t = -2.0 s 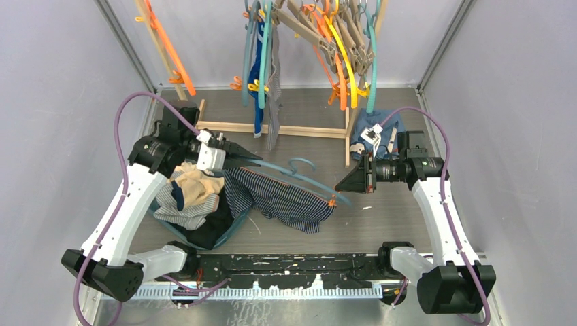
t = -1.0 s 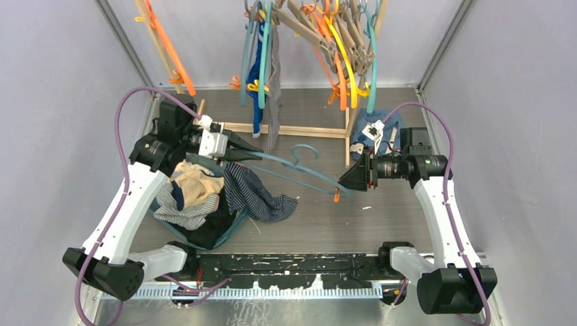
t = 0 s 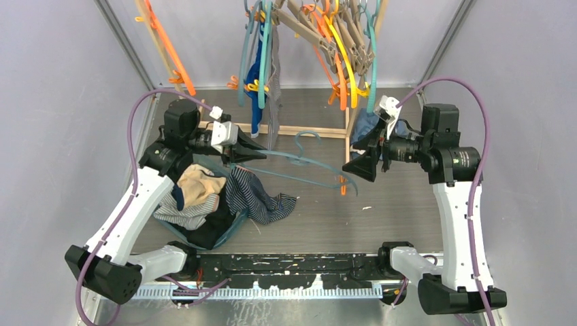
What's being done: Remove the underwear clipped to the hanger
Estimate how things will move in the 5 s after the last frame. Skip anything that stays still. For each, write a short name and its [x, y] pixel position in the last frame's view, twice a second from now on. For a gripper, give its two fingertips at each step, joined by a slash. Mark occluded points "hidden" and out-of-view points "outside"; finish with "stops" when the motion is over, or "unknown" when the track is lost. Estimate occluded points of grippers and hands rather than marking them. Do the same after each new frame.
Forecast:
navy striped underwear: [256, 197] [257, 199] [258, 200] [261, 201] [271, 201] [296, 194] [294, 207] [287, 213] stops
blue-grey clip hanger: [295, 165] [299, 165] [302, 166] [312, 167] [336, 160] [346, 152] [327, 173] [314, 181] [310, 183] stops
robot's left gripper: [268, 152]/[267, 156] [272, 150]/[272, 154] [273, 152]/[273, 155] [270, 144]/[270, 171] [255, 137]/[263, 161] [239, 120]/[253, 136] [246, 138]/[256, 149] [256, 170]/[262, 175] [259, 182]/[263, 184] [261, 190]/[263, 191] [262, 193]/[264, 193]
robot's right gripper: [343, 167]/[352, 146] [329, 180]/[333, 165] [330, 172]/[331, 169] [340, 171]/[340, 168] [359, 155]/[360, 152] [373, 142]/[375, 138] [346, 165]/[346, 161] [333, 167]/[333, 163] stops

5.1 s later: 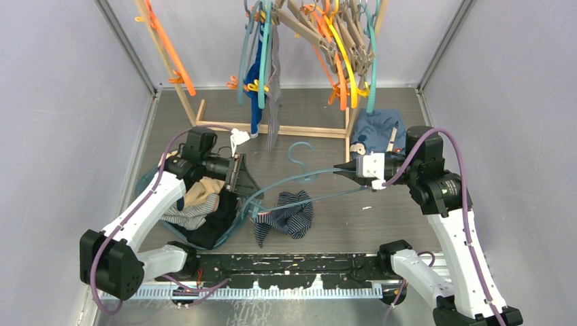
navy striped underwear: [284, 216] [284, 216] [284, 216] [284, 216] [284, 217] [281, 222] [276, 227] stops
blue-grey clip hanger: [309, 186] [309, 186] [309, 185] [309, 183] [309, 180] [309, 176] [309, 174] [308, 165] [309, 175] [308, 181] [305, 185]
robot's left gripper: [263, 195]/[264, 195] [263, 199]/[264, 201] [264, 200]/[264, 200] [264, 198]/[264, 199] [265, 193]/[265, 194] [264, 186]/[264, 188] [263, 187]/[264, 189] [262, 188]/[262, 193] [242, 169]/[253, 185] [238, 161]/[248, 182] [263, 179]/[266, 187]
robot's right gripper: [334, 170]/[334, 166] [334, 169]/[334, 166] [335, 169]/[335, 165] [335, 166]/[335, 163] [335, 161]/[335, 158] [336, 157]/[336, 154] [335, 157]/[336, 154] [339, 152]/[340, 149] [337, 161]/[338, 158] [332, 165]/[333, 162] [330, 171]/[331, 168]

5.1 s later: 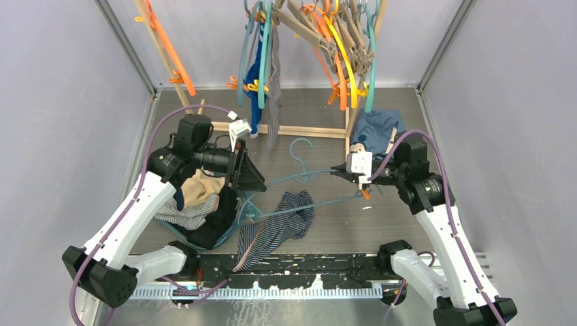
blue-grey clip hanger: [304, 186] [302, 187] [297, 187] [267, 182] [211, 172] [197, 140] [201, 99] [208, 59] [208, 40] [216, 38] [215, 39]
robot's left gripper: [265, 181]/[267, 187] [268, 188]/[269, 190] [263, 190]/[263, 191] [235, 184]/[236, 185] [187, 182]/[189, 184] [178, 156]/[180, 157] [182, 110]/[184, 111] [191, 74]/[193, 75] [193, 54]/[196, 55] [207, 58]/[209, 58] [207, 57]/[209, 57]
robot's right gripper: [330, 172]/[331, 169] [330, 170]/[331, 167] [330, 174]/[330, 165] [330, 182]/[333, 157] [330, 182]/[335, 158] [334, 181]/[342, 161] stops

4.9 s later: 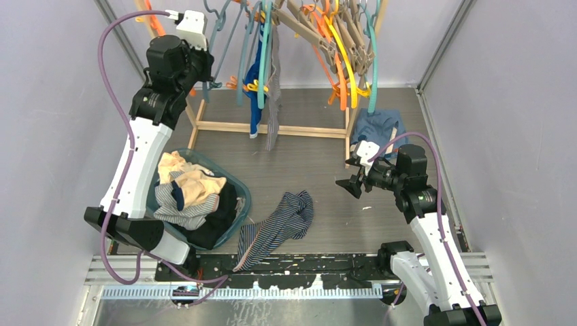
navy striped underwear: [276, 227] [276, 227] [276, 227] [276, 227] [276, 227] [276, 227] [276, 227] [271, 231] [223, 204] [178, 179] [171, 185]
blue-grey clip hanger: [218, 38] [205, 42] [198, 47] [203, 45] [201, 49] [204, 47] [202, 49] [201, 47] [200, 47] stops
orange clip hanger: [169, 47] [167, 47] [162, 48] [159, 45] stops
robot's left gripper: [208, 56]/[210, 57] [193, 56]/[196, 57] [183, 57]/[195, 59] [162, 75]/[199, 85] [208, 158]/[227, 182] [261, 199]/[262, 226] [284, 215]/[281, 240] [279, 217]/[279, 218] [243, 156]/[243, 157] [166, 142]/[167, 144] [163, 177]/[164, 179]

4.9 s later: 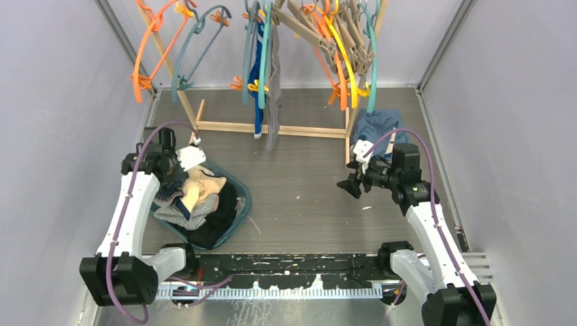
blue-grey clip hanger: [196, 49] [197, 45] [193, 46] [200, 40] [202, 40] [203, 44] [209, 45] [210, 45] [204, 45] [200, 45] [198, 44]
blue-grey clip hanger: [248, 50] [248, 50] [248, 50] [248, 50] [251, 48] [254, 48] [257, 49] [254, 48] [246, 47] [240, 47] [236, 48]
robot's left gripper: [159, 173]/[160, 174] [165, 172]/[177, 191] [165, 138]/[189, 162] [196, 83]/[222, 103] [225, 63]/[251, 72] [228, 55]/[253, 59] [239, 56]/[262, 58] [241, 59]/[264, 62] [238, 57]/[253, 60] [241, 56]/[244, 57] [237, 56]/[240, 57]

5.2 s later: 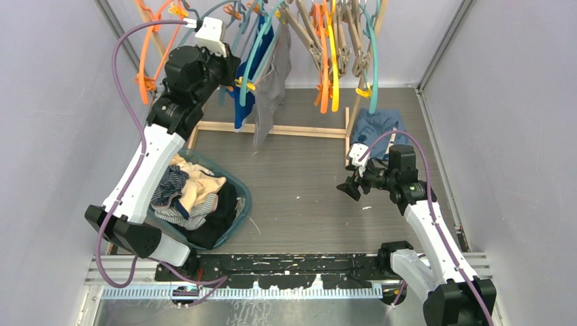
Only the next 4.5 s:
blue-grey clip hanger: [197, 43] [194, 46] [194, 47] [195, 47] [196, 47] [198, 47] [200, 47] [204, 48] [207, 48] [209, 47]
blue-grey clip hanger: [234, 49] [228, 49] [225, 49] [210, 77] [201, 113] [225, 166] [264, 172] [286, 170] [294, 181] [296, 189]
blue underwear with white trim: [248, 72] [244, 68] [242, 65] [223, 102] [207, 144] [221, 191] [260, 198] [283, 189] [292, 197] [299, 206]
robot's left gripper: [234, 57]/[238, 58] [231, 55]/[234, 55] [223, 52]/[227, 52] [207, 76]/[211, 77] [183, 134]/[186, 136] [196, 190]/[198, 194] [235, 173]/[236, 177] [253, 170]/[252, 174] [260, 175]/[258, 178] [260, 179]/[259, 182]
robot's right gripper: [337, 186]/[345, 168] [337, 187]/[345, 169] [337, 187]/[345, 169] [337, 187]/[345, 169] [335, 189]/[343, 170] [333, 193]/[340, 173] [340, 167]/[355, 140] [340, 157]/[355, 133] [338, 182]/[348, 162] [339, 195]/[347, 176]

